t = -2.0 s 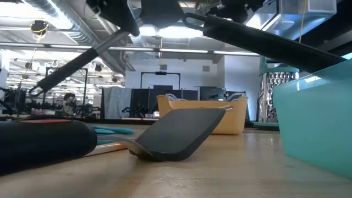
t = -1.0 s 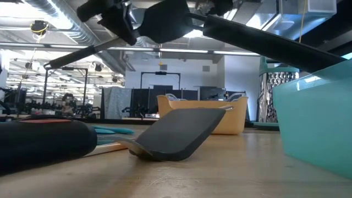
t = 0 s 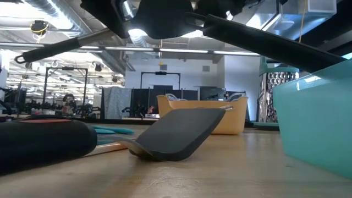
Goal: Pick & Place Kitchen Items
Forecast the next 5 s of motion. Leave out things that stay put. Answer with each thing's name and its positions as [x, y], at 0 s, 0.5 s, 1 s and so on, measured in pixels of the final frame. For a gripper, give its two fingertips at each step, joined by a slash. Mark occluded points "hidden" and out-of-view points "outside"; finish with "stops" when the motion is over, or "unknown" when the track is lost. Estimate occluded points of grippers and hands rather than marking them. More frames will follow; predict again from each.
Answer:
black spatula with steel neck: [118, 32] [135, 30] [137, 23] [140, 15] hidden hidden [160, 2] [162, 8] [162, 7] [164, 9] [154, 12]
robot's left gripper: [127, 37]/[125, 37] [140, 35]/[138, 35] [151, 31]/[150, 32] [158, 15]/[156, 15] outside outside [137, 23]/[125, 6] [138, 9]/outside [143, 21]/[131, 5] [144, 35]/[135, 23] [130, 36]/[126, 32]
robot's right gripper: [195, 4]/[189, 14] outside/[185, 8] outside/[184, 6] outside [200, 5]/[200, 5] outside outside outside outside outside outside

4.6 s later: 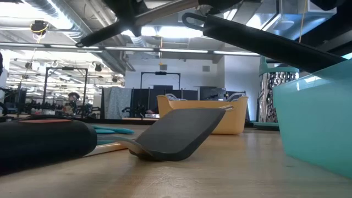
black spatula with steel neck: [164, 10] [152, 12] [145, 18] [149, 30] [154, 20] [169, 27] [180, 20] [188, 10] hidden hidden hidden
robot's left gripper: [139, 35]/[132, 27] [128, 33]/[124, 28] [111, 41]/[107, 37] [109, 49]/[106, 48] [120, 37]/[118, 36] [134, 48]/[133, 47] [148, 24]/[146, 22] [148, 14]/[144, 8] outside outside outside
robot's right gripper: outside outside outside outside outside/[188, 7] [171, 17]/[175, 29] [174, 24]/[176, 33] [179, 27]/[180, 30] [192, 32]/[191, 35] [256, 5]/[251, 13] outside

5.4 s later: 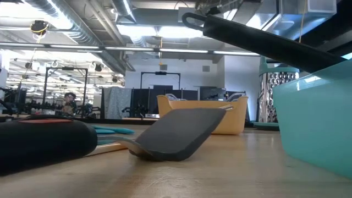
black spatula with steel neck: hidden hidden hidden [333, 14] [337, 10] [340, 7] [333, 14] [330, 16] stops
black utensil with looped handle: [281, 48] [281, 48] [281, 48] [281, 48] [287, 42] [294, 36] [295, 45] stops
teal plastic bin: [322, 118] [322, 118] [322, 118] [322, 118] [325, 118] [329, 118] [331, 118] stops

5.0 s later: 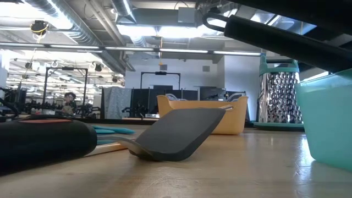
robot's left gripper: outside outside outside [118, 19]/[129, 22] [98, 68]/[105, 69] [119, 84]/[124, 83] [130, 96]/[133, 95] [105, 118]/[102, 119] [101, 124]/[95, 128] [100, 135]/[95, 137] [102, 132]/[101, 132]
robot's right gripper: outside outside outside/[251, 10] [264, 18]/[240, 32] [235, 36]/[221, 44] [230, 47]/[219, 53] [242, 56]/[226, 61] [231, 53]/[218, 60] [231, 44]/[217, 52] [225, 41]/[213, 49] [222, 35]/[211, 44]

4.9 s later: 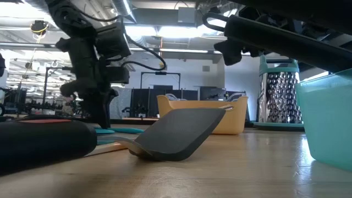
robot's left gripper: [101, 134]/[100, 134] [108, 127]/[108, 127] [105, 108]/[104, 109] [96, 123]/[88, 131] [87, 134]/[81, 137] [86, 135]/[84, 136] [87, 132]/[86, 131] [85, 131]/[85, 130] [82, 130]/[82, 129] stops
robot's right gripper: [224, 37]/[212, 46] [222, 34]/[210, 44] [223, 38]/[211, 48] [217, 58]/[208, 67] [215, 47]/[205, 56] [210, 38]/[200, 49] [190, 51]/[179, 60] [145, 80]/[143, 80] [136, 100]/[138, 99] [127, 90]/[131, 90] [119, 115]/[124, 111]

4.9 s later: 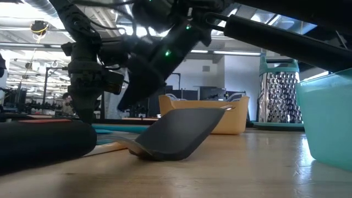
teal silicone spatula: [103, 127] [103, 127] [103, 127] [104, 126] [105, 125] [108, 107] [114, 87] [137, 53] [159, 19] [176, 5] [181, 7]
yellow plastic bin: [203, 115] [213, 116] [222, 116] [228, 117] [228, 117] [230, 117] stops
robot's left gripper: [81, 131]/[80, 129] [81, 131]/[81, 129] [81, 130]/[80, 128] [87, 125]/[86, 122] [90, 130]/[87, 131] [89, 129]/[88, 129] [96, 100]/[95, 99] [110, 66]/[109, 66] [142, 21]/[142, 20] [173, 21]/[173, 20] [178, 21]/[178, 19]
robot's right gripper: [119, 106]/[124, 104] [124, 133]/[129, 127] [127, 134]/[131, 130] [133, 136]/[134, 136] [134, 137]/[135, 137] [139, 130]/[143, 129] [169, 80]/[165, 81] [217, 19]/[204, 20] outside outside outside

